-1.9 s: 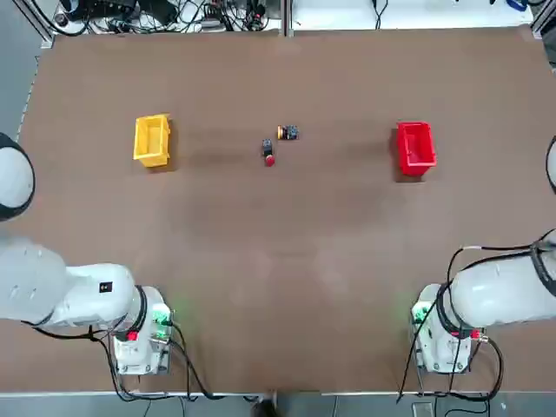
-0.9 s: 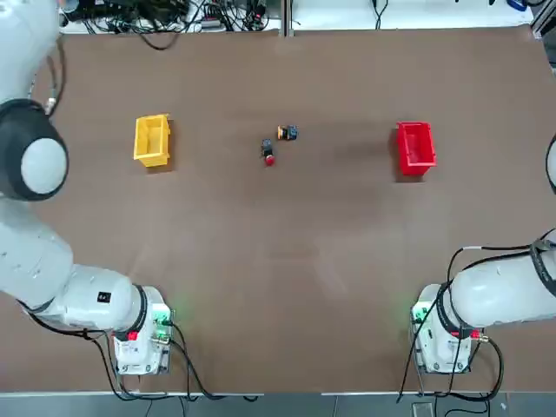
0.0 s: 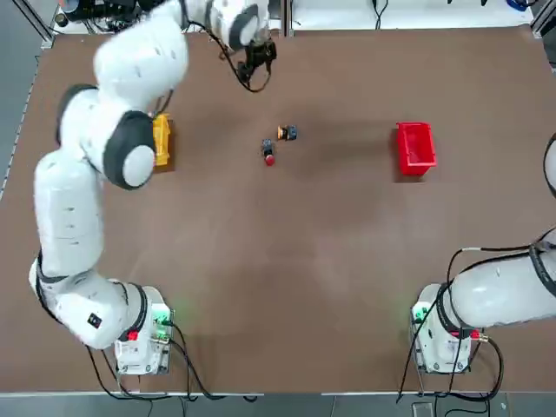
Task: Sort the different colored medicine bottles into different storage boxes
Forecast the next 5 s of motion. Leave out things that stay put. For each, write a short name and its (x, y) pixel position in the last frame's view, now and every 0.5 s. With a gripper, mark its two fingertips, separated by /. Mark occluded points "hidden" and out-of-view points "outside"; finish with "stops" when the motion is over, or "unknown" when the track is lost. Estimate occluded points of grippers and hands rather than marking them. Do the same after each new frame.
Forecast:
yellow-capped black push button: (288, 133) (288, 133) (288, 133) (288, 133) (287, 130) (275, 113) (223, 92) (175, 109) (150, 129) (148, 133) (151, 137)
left gripper: (249, 88)/(269, 75) (274, 115)/(277, 98) (286, 140)/(288, 121) (287, 145)/(289, 126) (288, 143)/(289, 128) (276, 121)/(278, 111) (225, 102)/(228, 93) (176, 119)/(181, 111) (151, 137)/(156, 129) (143, 136)/(151, 126) (126, 114)/(142, 97)
right gripper: (449, 3)/(483, 5) (426, 12)/(458, 11) (420, 18)/(451, 17) (410, 23)/(440, 21) (400, 27)/(430, 24) (388, 33)/(416, 30) (358, 48)/(384, 45) (306, 92)/(328, 87) (268, 137)/(286, 135) (264, 149)/(282, 147) (261, 154)/(279, 152)

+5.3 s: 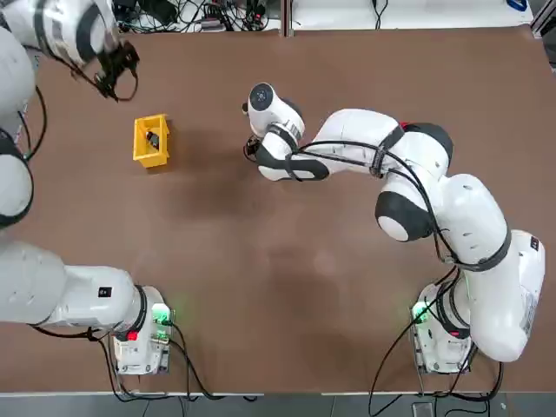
red-capped black push button: hidden hidden hidden hidden (380, 63) (400, 79) (421, 100) (422, 122) (421, 137) (413, 152) (413, 152)
right gripper: (259, 157)/(278, 155) (261, 155)/(276, 153) (263, 153)/(274, 151) (298, 106)/(308, 103) (362, 75)/(370, 70) (396, 88)/(404, 82) (416, 110)/(424, 104) (418, 131)/(425, 126) (419, 143)/(428, 137) (416, 139)/(434, 132) (419, 113)/(443, 104)

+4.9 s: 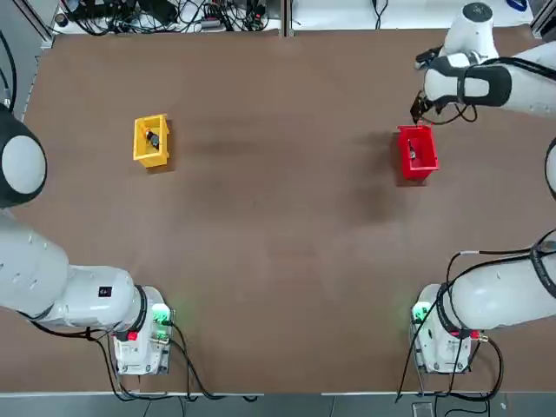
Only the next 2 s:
right gripper: (415, 123)/(438, 115) (432, 75)/(461, 67) (448, 44)/(479, 38) (453, 24)/(486, 23) (447, 22)/(480, 21)

